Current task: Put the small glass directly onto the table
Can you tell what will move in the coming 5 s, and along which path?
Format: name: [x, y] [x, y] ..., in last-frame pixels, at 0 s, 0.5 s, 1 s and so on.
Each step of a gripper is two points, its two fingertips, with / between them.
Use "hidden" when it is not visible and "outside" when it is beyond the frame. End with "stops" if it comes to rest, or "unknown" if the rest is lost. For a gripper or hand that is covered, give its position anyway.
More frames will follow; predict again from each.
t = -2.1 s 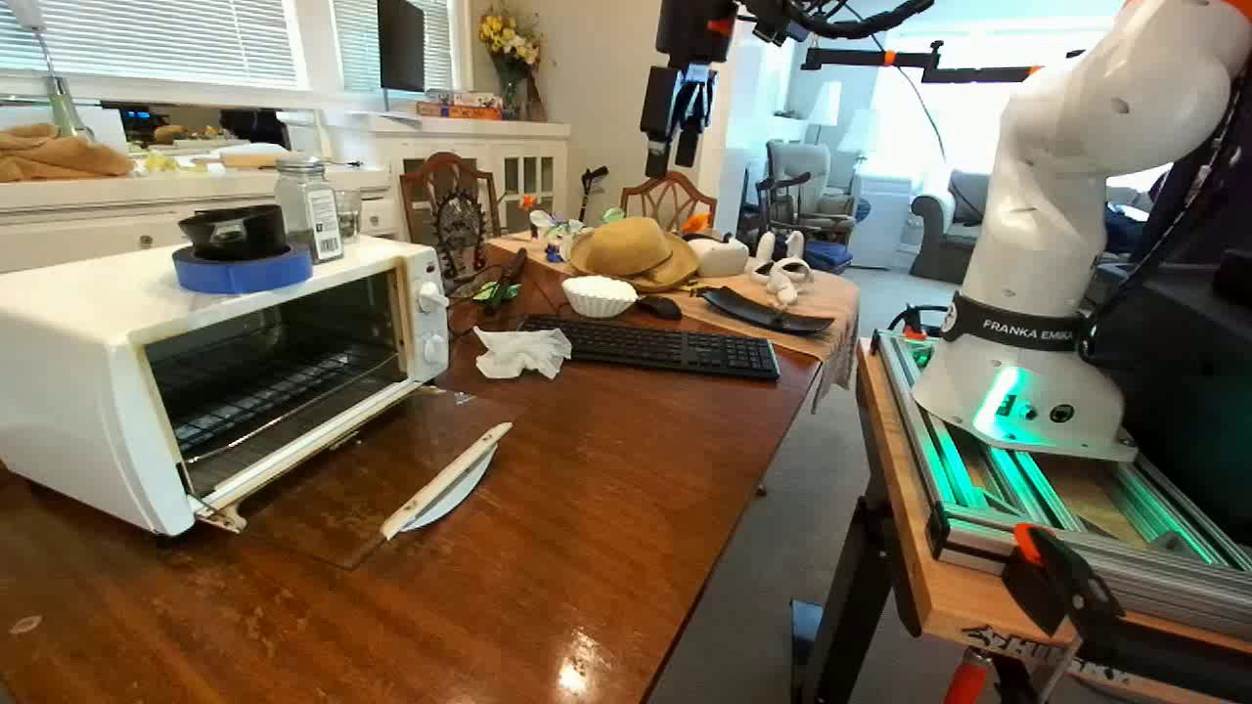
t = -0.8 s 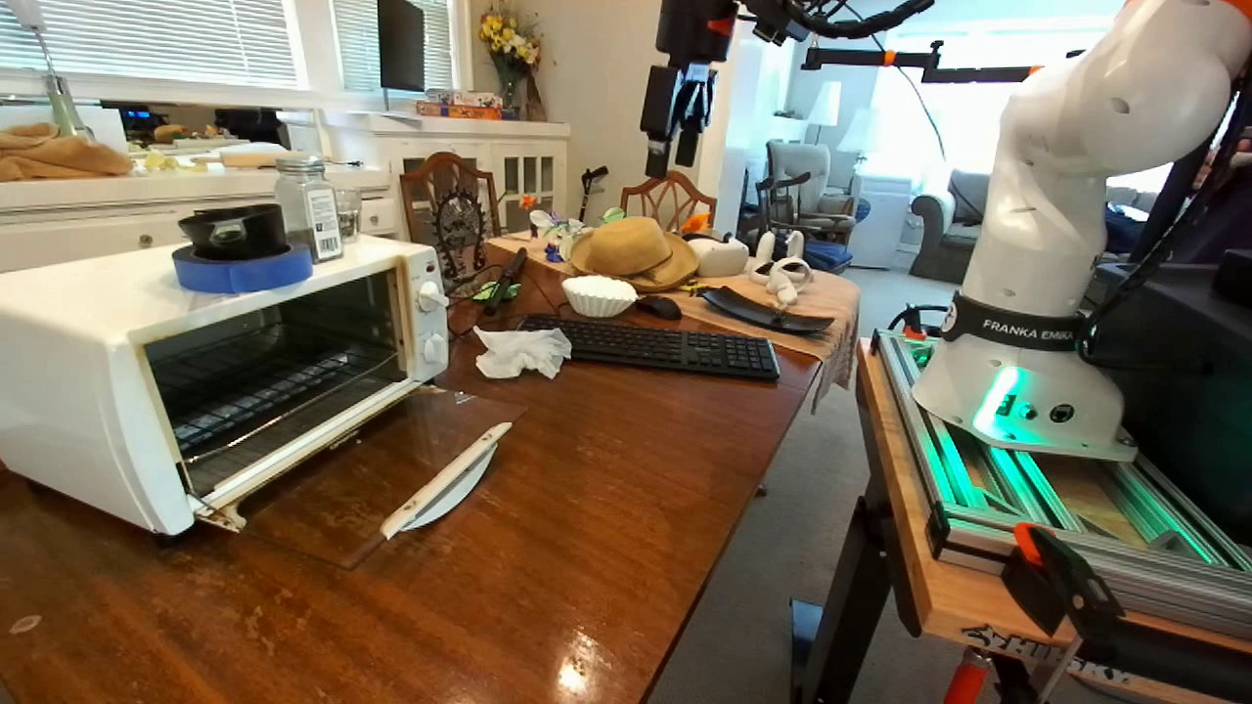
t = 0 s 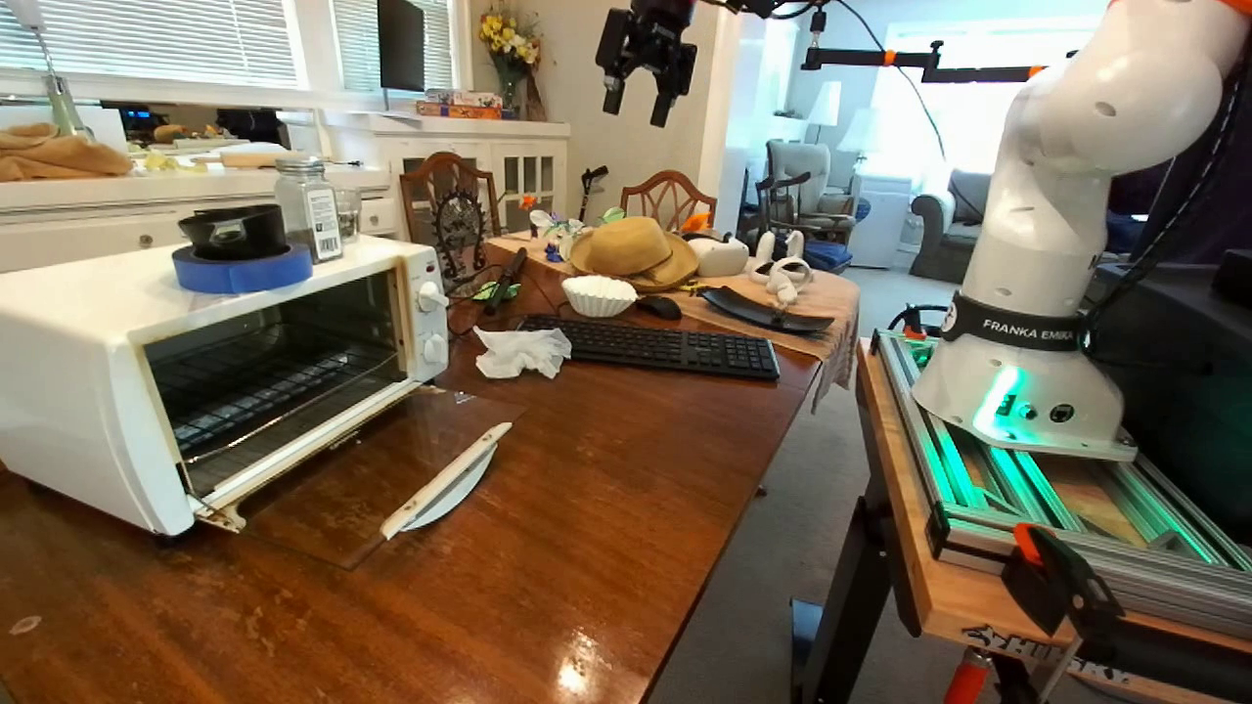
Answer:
gripper: [656, 127]/[614, 116] [607, 102]/[557, 77] [605, 103]/[555, 78] [562, 101]/[513, 67] [546, 96]/[495, 57] [543, 86]/[492, 47] [532, 103]/[476, 67] [458, 109]/[398, 71] [425, 113]/[359, 80] [446, 142]/[379, 119] [447, 150]/[381, 130]

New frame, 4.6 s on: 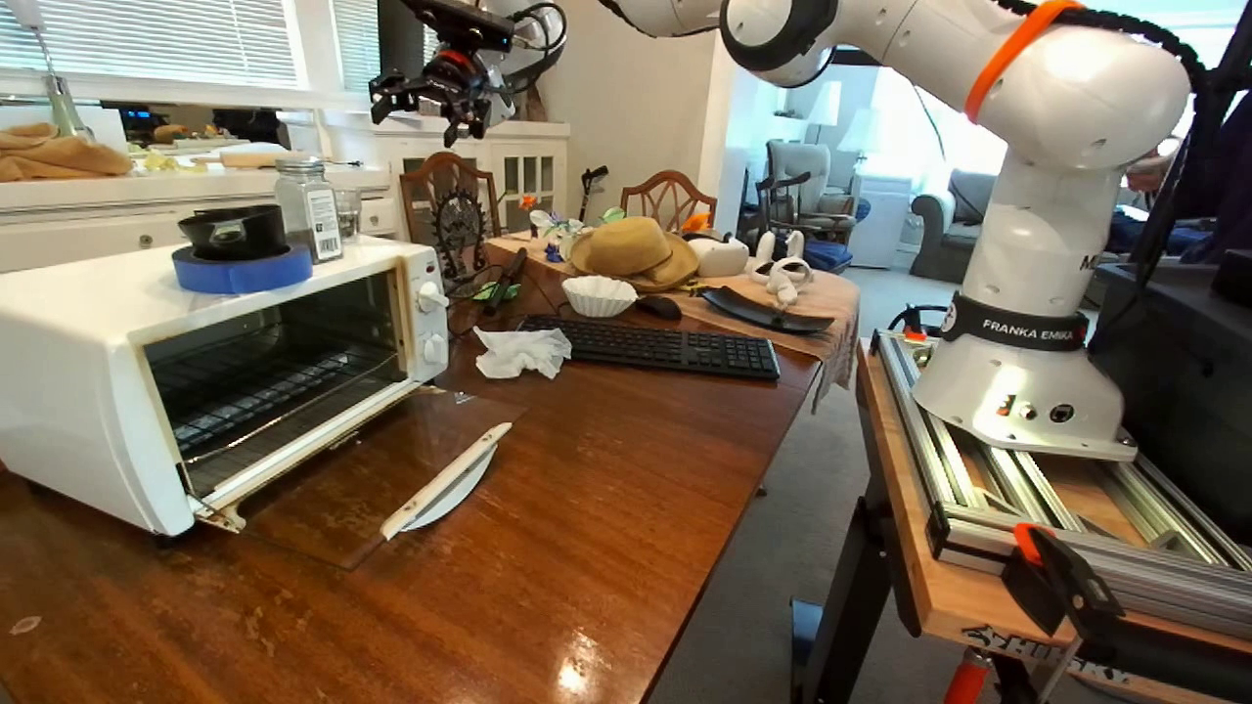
small clear glass: [346, 213] [346, 213] [346, 213] [346, 213] [346, 213] [346, 213] [346, 213] [347, 213] [350, 213] [423, 184] [495, 154]
gripper: [446, 146]/[380, 124] [447, 156]/[381, 136] [420, 187]/[357, 168] [396, 196]/[332, 175] [386, 200]/[322, 181] [383, 205]/[320, 190] [385, 215]/[326, 205] [373, 222]/[325, 215] [364, 223]/[328, 217] [399, 190]/[359, 185] [518, 160]/[477, 160]

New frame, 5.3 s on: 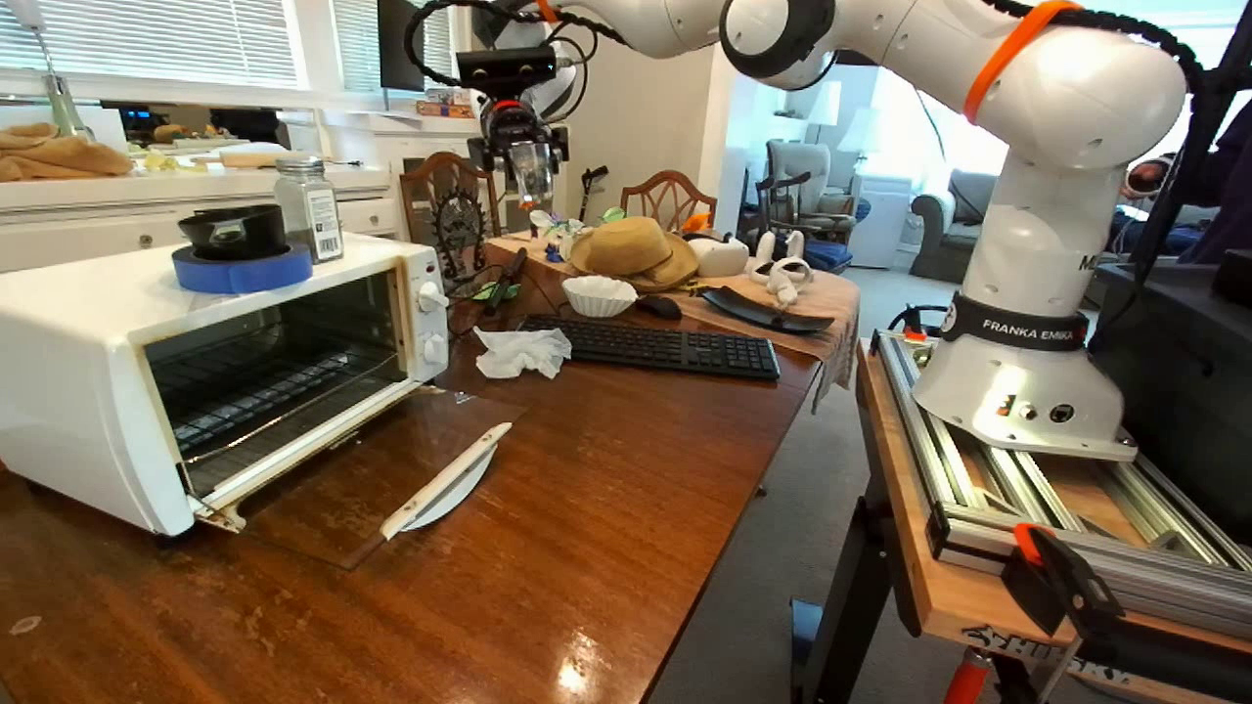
small clear glass: [530, 172] [530, 194] [536, 233] [546, 281] [556, 329] [545, 351] [536, 362] [532, 363] [536, 353] [541, 344] [542, 342]
gripper: [555, 171]/[516, 177] [553, 201]/[515, 208] [553, 209]/[515, 218] [564, 282]/[527, 295] [577, 327]/[543, 340] [568, 353]/[534, 362] [558, 368]/[523, 373] [549, 372]/[513, 371] [543, 368]/[507, 361] [559, 353]/[523, 342] [563, 349]/[526, 340]

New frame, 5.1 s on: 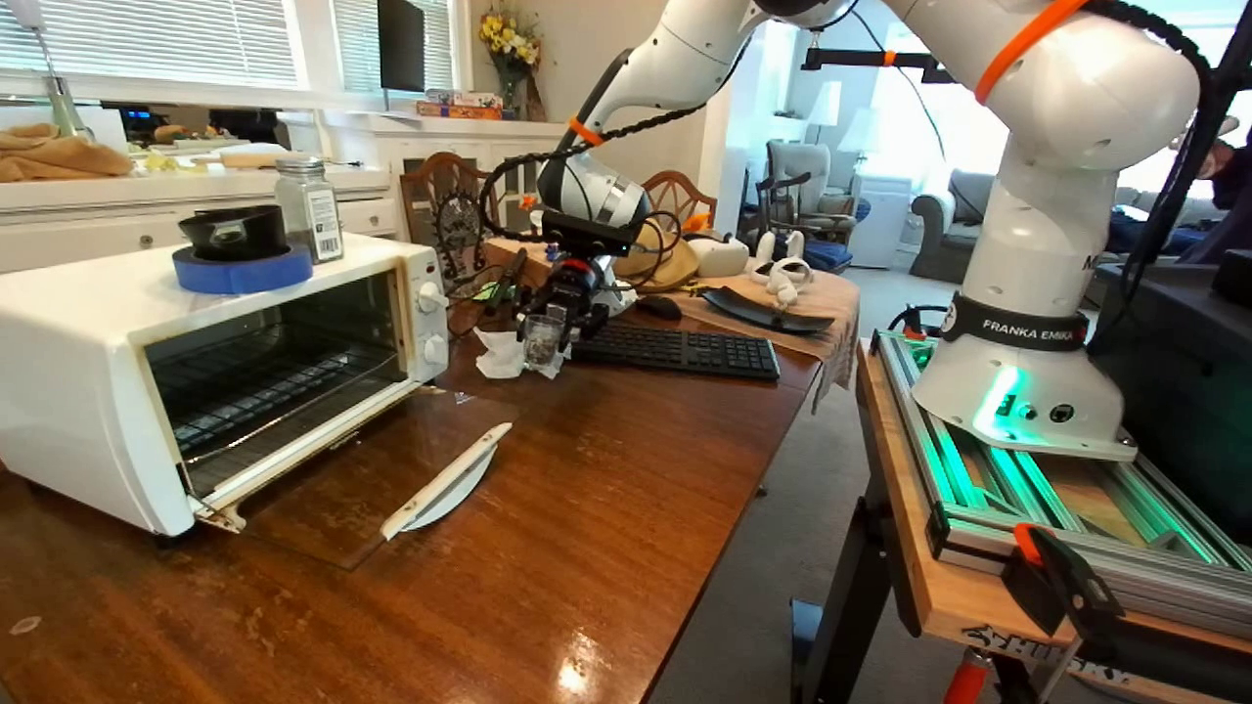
small clear glass: [542, 342] [544, 329] [553, 338] [564, 348] [568, 358] [558, 365] [547, 373] [546, 375] [543, 375] [531, 375] [530, 377]
gripper: [563, 348]/[526, 339] [567, 337]/[528, 328] [578, 348]/[539, 343] [588, 359]/[551, 359] [593, 357]/[559, 360] [577, 375]/[545, 374] [564, 379]/[531, 377] [564, 383]/[531, 379] [562, 382]/[528, 377] [551, 382]/[516, 374] [552, 384]/[516, 376]

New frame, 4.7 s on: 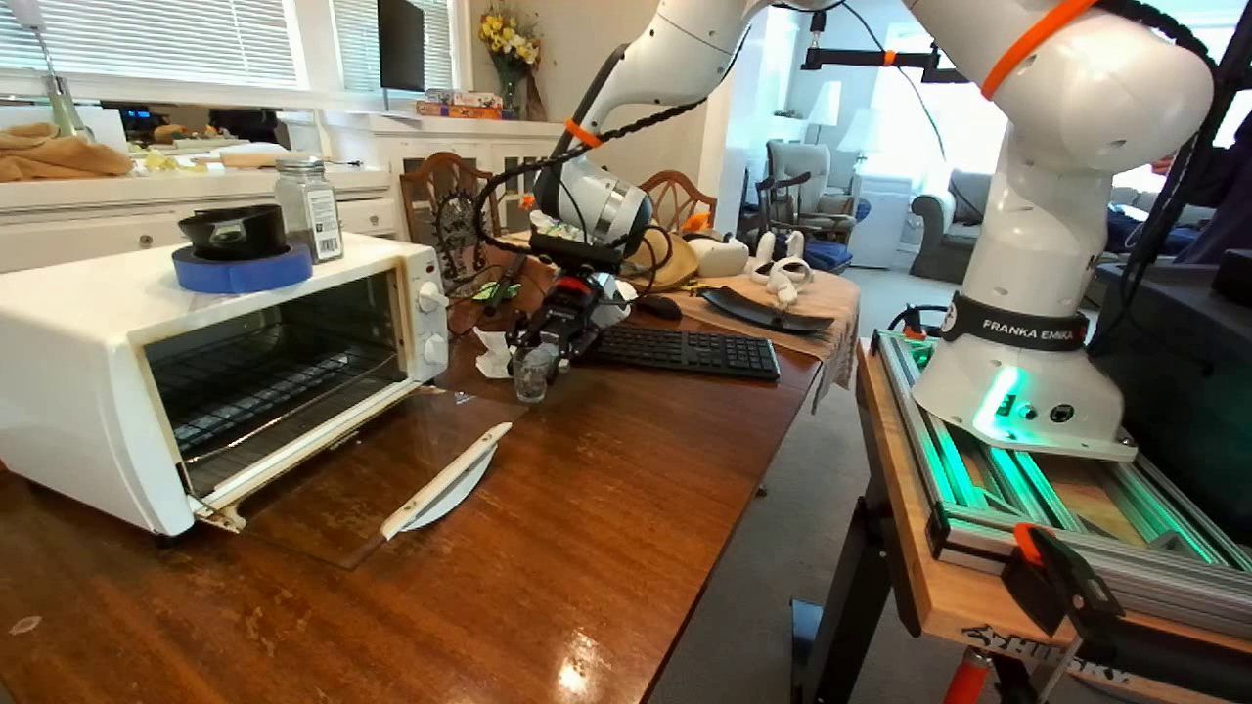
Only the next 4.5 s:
gripper: [551, 383]/[516, 374] [552, 384]/[517, 375] [555, 382]/[520, 375] [558, 383]/[522, 377] [559, 382]/[524, 376] [559, 384]/[525, 378] [559, 385]/[524, 379] [569, 380]/[512, 369] [592, 370]/[538, 367] [618, 328]/[571, 323]

